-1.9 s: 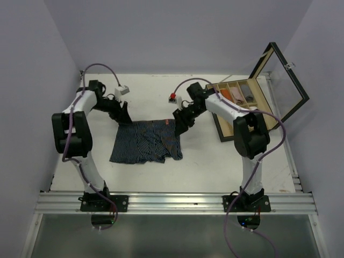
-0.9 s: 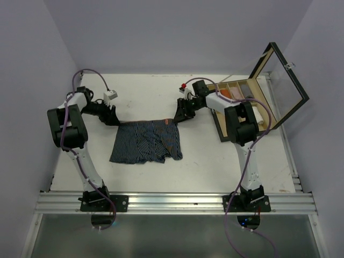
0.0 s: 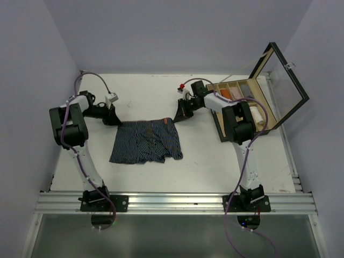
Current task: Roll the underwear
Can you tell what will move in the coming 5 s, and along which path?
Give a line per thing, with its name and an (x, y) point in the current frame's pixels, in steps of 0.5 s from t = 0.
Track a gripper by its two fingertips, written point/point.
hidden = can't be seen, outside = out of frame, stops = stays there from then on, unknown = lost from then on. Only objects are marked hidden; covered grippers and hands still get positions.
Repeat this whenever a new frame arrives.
dark striped underwear: (147, 141) (147, 127) (145, 98) (141, 121) (145, 129) (150, 126) (149, 126) (149, 126) (149, 127) (150, 130) (151, 139)
robot's left gripper: (122, 123)/(122, 124) (119, 109)/(119, 109) (109, 83)/(109, 83) (109, 98)/(109, 98) (120, 99)/(120, 100) (127, 88)/(132, 91) (122, 110)/(129, 114) (125, 125)/(129, 126) (126, 129)/(128, 129) (128, 128)/(128, 128) (106, 103)/(111, 104)
robot's right gripper: (174, 121)/(174, 121) (177, 104)/(177, 104) (181, 86)/(181, 86) (173, 111)/(173, 111) (176, 119)/(176, 119) (191, 126)/(191, 126) (178, 116)/(180, 115) (173, 127)/(174, 126) (174, 130)/(175, 129) (174, 134)/(175, 134) (177, 156)/(177, 155)

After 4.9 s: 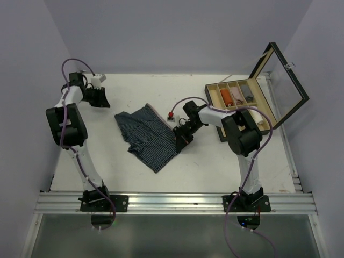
dark striped underwear: (150, 138) (155, 146) (156, 149) (155, 146) (154, 143) stops
robot's left gripper: (109, 106)/(111, 107) (118, 113)/(122, 116) (139, 135)/(142, 137) (135, 112)/(139, 116) (128, 95)/(133, 99) (136, 100)/(141, 103) (140, 101)/(144, 104) (143, 100)/(146, 102) (146, 101)/(148, 103) (148, 104)/(150, 105) (147, 106)/(148, 107)
robot's right gripper: (177, 152)/(177, 151) (177, 144)/(178, 144) (179, 158)/(180, 158) (168, 141)/(170, 139) (175, 120)/(182, 118) (176, 117)/(178, 117) (178, 118)/(178, 118) (176, 118)/(178, 118) (177, 117)/(179, 117) stops

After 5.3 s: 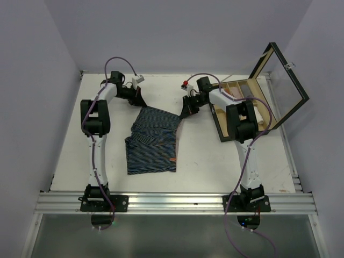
dark striped underwear: (153, 142) (162, 132) (167, 129) (170, 140) (173, 149) (175, 153) (172, 152) (167, 150) (162, 142) stops
robot's left gripper: (147, 106)/(147, 106) (146, 99)/(146, 99) (144, 96)/(144, 96) (149, 133)/(149, 133) (154, 156)/(154, 156) (158, 159)/(157, 164) (157, 136)/(158, 140) (145, 135)/(146, 137) (141, 116)/(145, 120) (177, 130)/(178, 134) (187, 134)/(188, 137)
robot's right gripper: (181, 118)/(181, 118) (182, 101)/(182, 101) (186, 105)/(186, 105) (190, 125)/(190, 125) (193, 146)/(193, 146) (200, 154)/(197, 147) (194, 150)/(194, 148) (185, 148)/(186, 147) (181, 124)/(182, 124) (192, 137)/(192, 137) (193, 141)/(193, 141)

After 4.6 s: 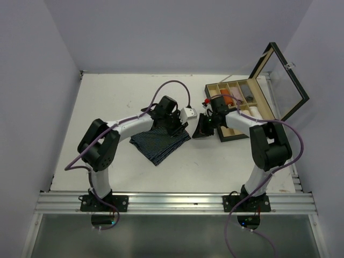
robot's left gripper: (181, 131)/(182, 135) (187, 135)/(189, 138) (187, 137)/(187, 137) (187, 135)/(187, 137) (185, 133)/(187, 136) (185, 134)/(187, 138) (186, 137)/(186, 137) (187, 138)/(187, 138) (187, 137)/(188, 140) (176, 131)/(177, 135) (152, 155)/(154, 157)
robot's right gripper: (193, 137)/(193, 137) (193, 141)/(193, 141) (191, 141)/(191, 141) (191, 140)/(191, 140) (191, 140)/(191, 141) (191, 140)/(191, 141) (191, 140)/(191, 141) (191, 141)/(191, 141) (192, 141)/(192, 141) (189, 127)/(189, 127) (174, 146)/(174, 146)

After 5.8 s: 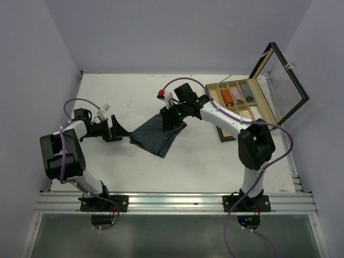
robot's left gripper: (122, 138)/(130, 134) (129, 139)/(135, 132) (132, 141)/(138, 132) stops
robot's right gripper: (163, 131)/(165, 128) (157, 152)/(160, 144) (156, 153)/(156, 146) (160, 153)/(157, 145) (163, 154)/(159, 148) (160, 151)/(157, 146) (159, 152)/(156, 148) (160, 153)/(157, 150) (159, 152)/(159, 152) (161, 151)/(161, 151) (165, 155)/(165, 155)

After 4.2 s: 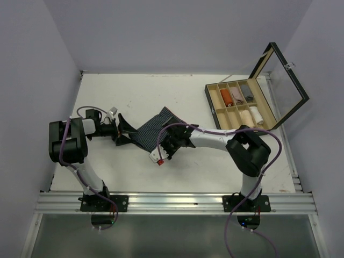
robot's left gripper: (132, 141)/(137, 132) (131, 141)/(137, 132) (131, 141)/(137, 132) (131, 141)/(137, 132) (126, 135)/(134, 127) (109, 102)/(122, 105) (141, 127)/(151, 137) (135, 136)/(146, 145) (134, 126)/(144, 133) (132, 129)/(142, 134) (130, 133)/(141, 138)
robot's right gripper: (160, 151)/(160, 151) (163, 153)/(163, 153) (165, 155)/(165, 155) (166, 158)/(166, 158) (163, 162)/(159, 156) (173, 114)/(173, 113) (176, 131)/(177, 130) (184, 137)/(185, 137) (164, 147)/(163, 143) (166, 149)/(165, 144) (167, 148)/(167, 148)

